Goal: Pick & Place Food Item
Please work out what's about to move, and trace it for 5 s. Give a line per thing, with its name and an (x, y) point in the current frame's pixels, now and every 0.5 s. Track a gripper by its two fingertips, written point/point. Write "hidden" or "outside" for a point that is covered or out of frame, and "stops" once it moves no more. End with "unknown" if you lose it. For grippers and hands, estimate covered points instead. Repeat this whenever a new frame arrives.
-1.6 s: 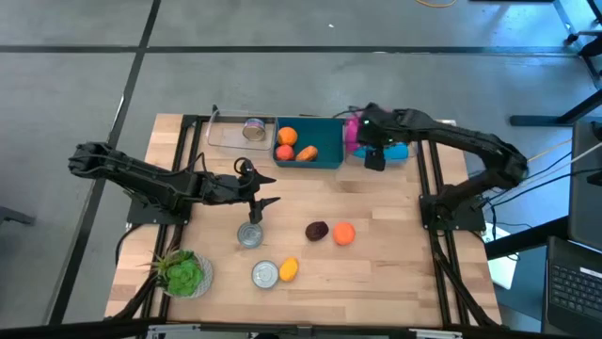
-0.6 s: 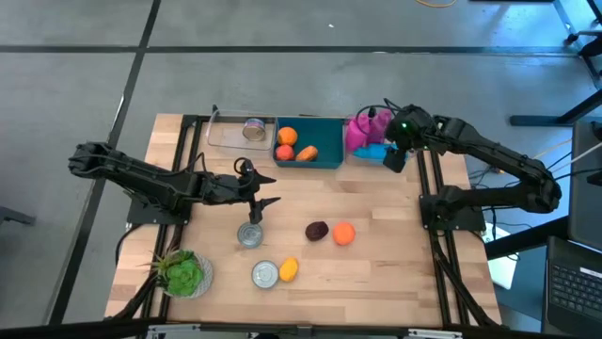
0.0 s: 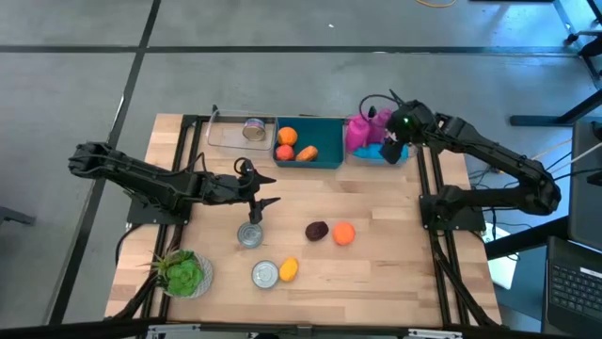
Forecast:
robot's right gripper: (384, 140)/(394, 128) (381, 132)/(393, 122) (381, 124)/(393, 115) (379, 123)/(392, 114) (375, 115)/(388, 108) (369, 119)/(380, 112) (371, 118)/(376, 115) (376, 117)/(378, 115) (381, 117)/(384, 115) (381, 115)/(384, 114) (383, 112)/(386, 110)

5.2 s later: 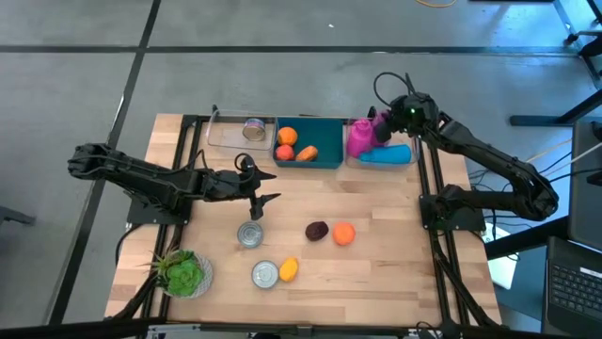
robot's right gripper: (383, 114)/(386, 112) (377, 117)/(380, 114) (373, 121)/(387, 110) (392, 149)/(401, 134) (391, 163)/(398, 149) (390, 163)/(396, 152) (391, 161)/(394, 155) (393, 158)/(393, 158) (395, 155)/(395, 155) (395, 139)/(395, 139) (405, 131)/(405, 131)

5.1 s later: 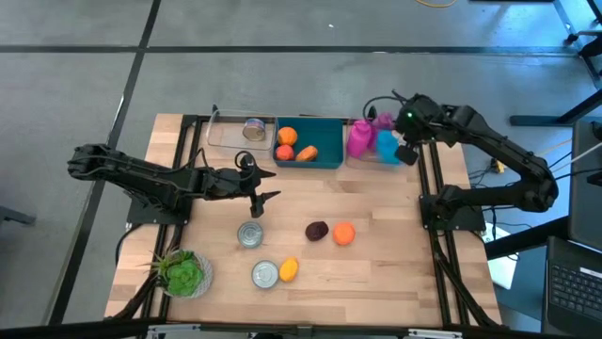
robot's left gripper: (276, 175)/(280, 190) (276, 175)/(280, 190) (276, 175)/(280, 190) (276, 175)/(281, 190) (276, 175)/(281, 190) (276, 175)/(281, 190) (276, 175)/(281, 190) (276, 175)/(281, 190) (292, 164)/(296, 179) (308, 169)/(310, 184) (308, 170)/(310, 185)
robot's right gripper: (406, 135)/(406, 135) (399, 141)/(399, 141) (405, 135)/(405, 135) (409, 132)/(409, 132) (402, 134)/(402, 134) (402, 135)/(402, 135) (413, 131)/(413, 131) (416, 131)/(416, 131) (409, 134)/(409, 134) (401, 131)/(401, 131) (390, 129)/(390, 129)

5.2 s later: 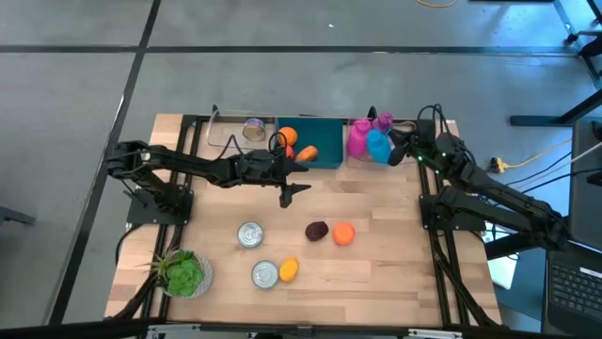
robot's left gripper: (308, 170)/(310, 185) (308, 170)/(310, 185) (309, 168)/(312, 183) (340, 161)/(342, 176) (355, 145)/(359, 162) (357, 137)/(362, 154) (357, 139)/(361, 154) (356, 141)/(359, 155) (357, 144)/(359, 153) (358, 147)/(358, 149) (358, 147)/(358, 148)
robot's right gripper: (387, 129)/(387, 129) (388, 133)/(388, 133) (394, 133)/(394, 133) (383, 139)/(383, 139) (378, 146)/(378, 146) stops

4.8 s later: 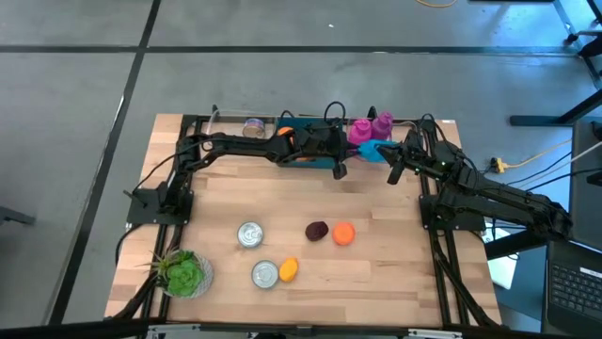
blue bottle: (378, 151) (378, 150) (375, 152) (367, 155) (359, 158) (351, 161) (345, 163) (344, 163) (343, 163) (342, 164) (360, 153)
robot's left gripper: (358, 147)/(358, 148) (358, 146)/(358, 147) (358, 147)/(358, 148) (352, 144)/(352, 145) (341, 147)/(341, 148) (333, 151)/(333, 152) (333, 152)/(333, 153) (331, 154)/(331, 155) (331, 152)/(331, 153) (334, 147)/(334, 156) (321, 142)/(321, 157)
robot's right gripper: (374, 146)/(374, 146) (374, 147)/(375, 144) (373, 152)/(378, 139) (377, 155)/(383, 139) (362, 166)/(367, 150) (352, 166)/(356, 148) (335, 167)/(339, 150) (327, 168)/(330, 151) (328, 166)/(330, 154) (328, 166)/(331, 154) (346, 154)/(350, 141)

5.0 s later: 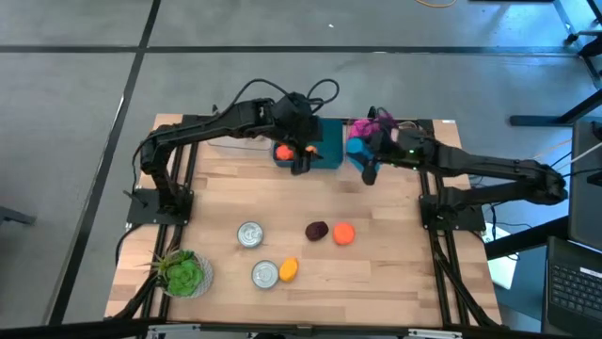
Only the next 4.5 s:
blue bottle: (360, 153) (378, 151) (385, 149) (384, 144) (378, 142) (376, 144) (380, 150) stops
robot's left gripper: (321, 142)/(321, 157) (319, 154)/(318, 169) (298, 154)/(298, 169) (295, 161)/(295, 176) stops
robot's right gripper: (346, 154)/(350, 141) (371, 140)/(378, 129) (378, 138)/(387, 129) (379, 132)/(389, 124) (370, 130)/(380, 122) (371, 134)/(381, 127) (374, 139)/(384, 133) (374, 140)/(385, 133) (371, 142)/(383, 134) (372, 138)/(387, 128)

